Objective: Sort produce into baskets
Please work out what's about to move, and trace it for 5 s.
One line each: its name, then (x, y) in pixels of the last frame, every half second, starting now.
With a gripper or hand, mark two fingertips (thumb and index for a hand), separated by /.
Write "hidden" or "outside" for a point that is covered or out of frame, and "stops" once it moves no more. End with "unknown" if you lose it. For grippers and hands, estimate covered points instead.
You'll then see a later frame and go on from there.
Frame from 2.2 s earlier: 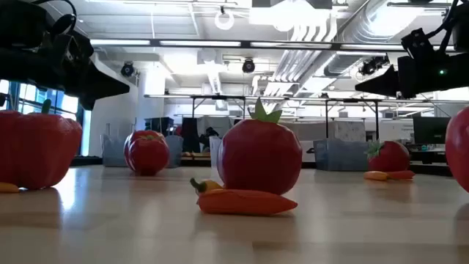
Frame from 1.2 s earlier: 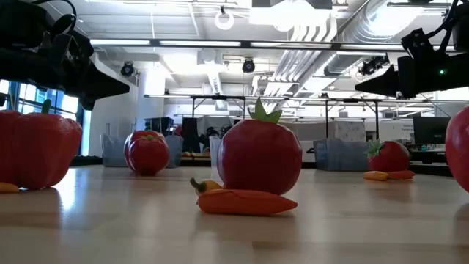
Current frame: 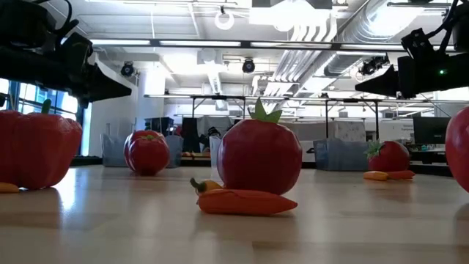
robot's right gripper: (356, 89)/(356, 89) (356, 89)/(356, 89) (356, 89)/(356, 89) (356, 89)/(356, 89) (354, 74)/(354, 74) (349, 69)/(350, 76) (331, 82)/(335, 93) (291, 94)/(298, 103) (264, 116)/(272, 120) (261, 136)/(263, 137) (261, 126)/(261, 126)

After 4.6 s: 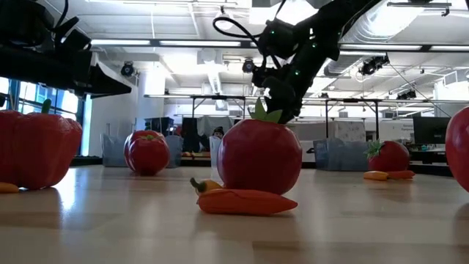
robot's right gripper: (262, 136)/(263, 137) (261, 118)/(261, 118) (257, 110)/(257, 110) (259, 135)/(259, 135) (262, 141)/(262, 141) (262, 141)/(265, 139) (245, 116)/(248, 115) (208, 99)/(212, 104) (156, 93)/(163, 102) (145, 116)/(154, 125) (145, 120)/(149, 124)

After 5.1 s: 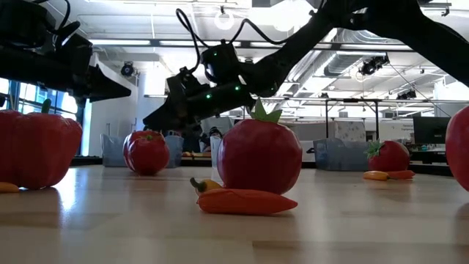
red bell pepper: (142, 151) (139, 150) (142, 133) (160, 153) (165, 152) (170, 152) stops
robot's right gripper: (145, 120)/(149, 124) (148, 129)/(148, 129) (151, 115)/(151, 115) (165, 134)/(165, 134) (172, 132)/(172, 132) (172, 132)/(179, 135) (168, 124)/(174, 127) (165, 124)/(172, 128) (167, 127)/(168, 127) (169, 127)/(170, 128) (169, 129)/(176, 132)

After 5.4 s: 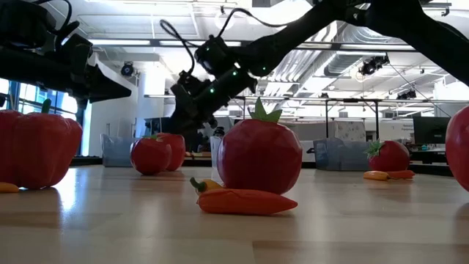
red bell pepper: (169, 152) (180, 133) (192, 115) (214, 115) (227, 130) (228, 147) hidden hidden hidden hidden hidden
human hand: outside outside outside outside outside outside (347, 31)/(333, 0) (360, 65)/(341, 13) (350, 54)/(334, 7) outside outside
robot's right gripper: (165, 130)/(171, 133) (166, 130)/(166, 131) (176, 101)/(176, 101) (218, 99)/(218, 99) (223, 118)/(223, 118) (224, 130)/(224, 130) (226, 134)/(226, 134) (227, 139)/(229, 139) (226, 139)/(231, 140) (224, 128)/(228, 129) (224, 104)/(226, 105)

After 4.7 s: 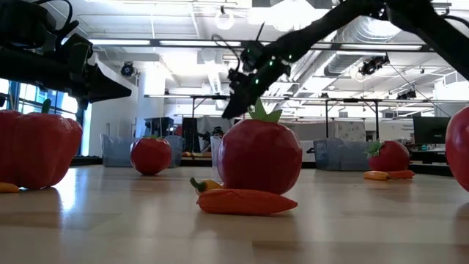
red tomato with green leaves: (151, 155) (151, 155) (151, 155) (161, 155) (185, 155) (196, 156) stops
robot's left gripper: (131, 93)/(131, 93) (131, 94)/(131, 94) (131, 93)/(131, 93) (130, 93)/(130, 93) (130, 93)/(130, 93) (130, 94)/(130, 94) (130, 94)/(130, 94) (130, 95)/(130, 95) (130, 104)/(130, 104) (130, 108)/(130, 108) (130, 109)/(130, 109)
robot's right gripper: (223, 115)/(227, 116) (217, 103)/(217, 104) (181, 102)/(181, 102) (144, 134)/(144, 134) (122, 141)/(122, 141) (121, 149)/(121, 149) (184, 133)/(184, 133) (301, 72)/(301, 72) (453, 36)/(441, 53) outside outside

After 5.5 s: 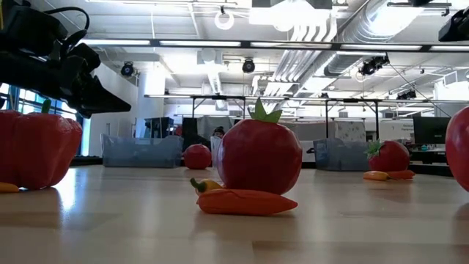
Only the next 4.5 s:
red apple: (463, 150) (410, 121) (357, 93) (290, 92) (262, 110) hidden hidden hidden hidden hidden
robot's right gripper: outside outside (447, 60)/(446, 60) (290, 70)/(290, 70) (268, 99)/(268, 99) (273, 115)/(273, 115) (273, 130)/(273, 130) (270, 134)/(273, 135) (264, 127)/(269, 128) (236, 117)/(236, 117)

